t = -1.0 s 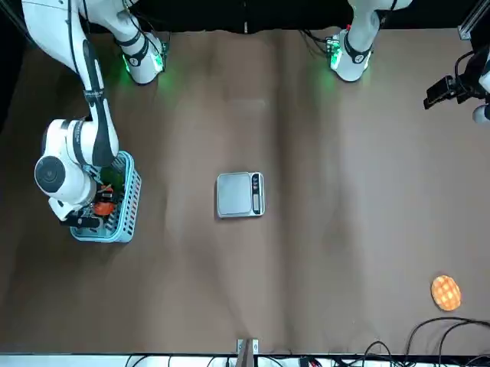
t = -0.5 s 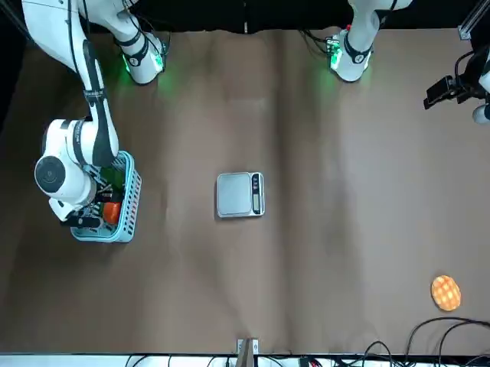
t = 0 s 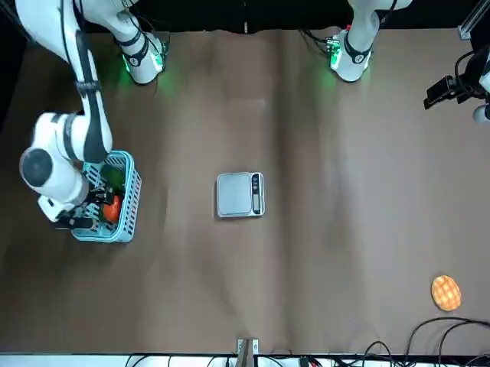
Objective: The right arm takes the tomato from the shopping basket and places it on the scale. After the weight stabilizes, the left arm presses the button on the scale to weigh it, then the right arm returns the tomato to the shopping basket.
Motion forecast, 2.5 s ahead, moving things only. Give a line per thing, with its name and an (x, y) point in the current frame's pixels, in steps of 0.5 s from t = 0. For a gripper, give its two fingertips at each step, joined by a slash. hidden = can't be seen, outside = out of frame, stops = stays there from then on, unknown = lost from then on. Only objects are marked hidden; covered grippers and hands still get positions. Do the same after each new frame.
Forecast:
left gripper: (113, 199)/(83, 196) (87, 176)/(71, 170) (64, 151)/(58, 144) (63, 148)/(58, 141) stops

